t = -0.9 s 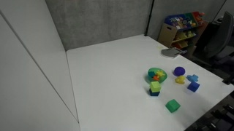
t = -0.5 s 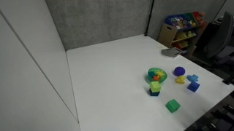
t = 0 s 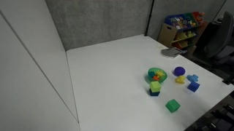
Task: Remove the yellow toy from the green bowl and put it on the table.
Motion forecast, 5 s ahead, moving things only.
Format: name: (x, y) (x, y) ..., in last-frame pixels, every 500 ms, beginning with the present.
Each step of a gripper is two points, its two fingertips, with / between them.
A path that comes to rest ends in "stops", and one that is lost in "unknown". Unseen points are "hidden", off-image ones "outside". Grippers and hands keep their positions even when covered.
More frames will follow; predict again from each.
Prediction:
gripper: outside (231, 42)/(221, 44) (202, 42)/(192, 43) (183, 50)/(172, 51) (177, 61)/(166, 62) (176, 61)/(165, 62) (171, 67)/(160, 68) (167, 70)/(157, 71) (164, 71)/(154, 72) (161, 72)/(156, 73) (159, 71)/(157, 72)

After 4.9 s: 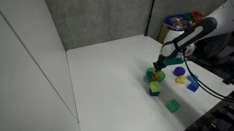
yellow star-shaped toy: (158, 74) (157, 73) (157, 68) (170, 61) (176, 76) (179, 87) stops
gripper: (159, 71)/(156, 72) (158, 71)/(156, 71) (158, 66)/(156, 66) (170, 58)/(168, 58) (186, 55)/(179, 55) (193, 57)/(181, 57) (198, 54)/(186, 56) (205, 50)/(192, 53) (221, 45)/(207, 50) outside/(227, 43) outside/(226, 41)

